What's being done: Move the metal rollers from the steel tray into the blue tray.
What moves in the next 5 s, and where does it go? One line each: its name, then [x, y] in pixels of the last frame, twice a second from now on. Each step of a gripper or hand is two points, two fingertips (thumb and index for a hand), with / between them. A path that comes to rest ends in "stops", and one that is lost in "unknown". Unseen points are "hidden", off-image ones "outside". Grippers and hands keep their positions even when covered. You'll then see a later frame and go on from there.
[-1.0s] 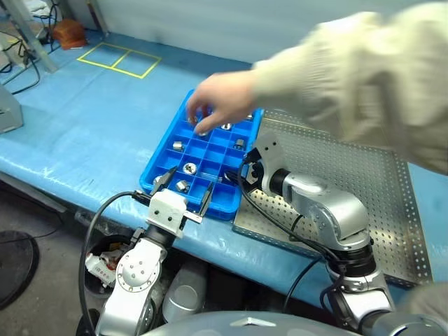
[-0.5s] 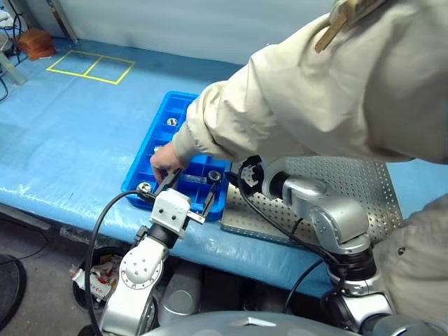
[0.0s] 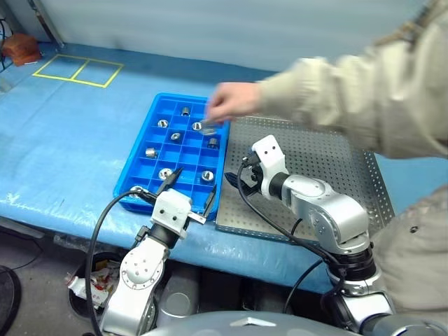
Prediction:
shiny metal roller: [208, 127] [372, 213] hidden hidden [304, 185] [280, 170] [249, 152] [219, 172] [213, 183] [209, 188] [189, 191]
shiny metal roller: hidden hidden [260, 174] [250, 171] [246, 170] [250, 172] [255, 174] hidden [306, 189] [309, 191] hidden
left gripper: [182, 167]/[216, 184] [183, 165]/[218, 183] [190, 160]/[223, 177] [199, 151]/[230, 168] [213, 155]/[244, 173] [191, 157]/[225, 171] [165, 158]/[201, 169] [148, 169]/[187, 177] [151, 172]/[190, 181] [160, 166]/[198, 177] [185, 151]/[220, 165]
right gripper: [225, 173]/[253, 152] [225, 173]/[254, 151] [272, 160]/[313, 158] [290, 170]/[327, 175] [293, 178]/[318, 185] [271, 167]/[289, 167] [242, 151]/[258, 146] [212, 175]/[226, 166] [207, 186]/[223, 176] [211, 184]/[234, 169] [234, 154]/[270, 147]
human hand: [208, 120]/[205, 118] [355, 197]/[360, 188] outside outside outside outside outside outside outside outside outside

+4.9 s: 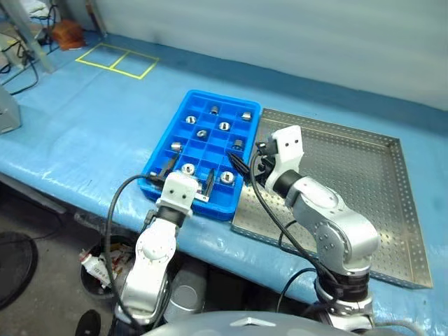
shiny metal roller: [198, 188] [152, 203] [146, 206] [146, 206] [146, 206] [146, 206] hidden hidden hidden hidden hidden
shiny metal roller: hidden [244, 171] [238, 170] [238, 171] hidden [226, 157] [199, 132] hidden hidden hidden hidden
left gripper: [178, 154]/[213, 169] [216, 140]/[251, 151] [216, 163]/[246, 172] [222, 164]/[253, 176] [231, 169]/[252, 178] [218, 154]/[233, 158] [185, 139]/[201, 140] [165, 158]/[181, 159] [152, 162]/[172, 163] [148, 160]/[176, 158] [153, 139]/[191, 137]
right gripper: [227, 152]/[262, 143] [262, 165]/[301, 165] [270, 176]/[308, 175] [274, 172]/[313, 173] [273, 169]/[311, 170] [267, 167]/[304, 167] [255, 165]/[292, 163] [246, 168]/[282, 163] [241, 171]/[275, 165] [240, 173]/[274, 166] [246, 173]/[281, 167]

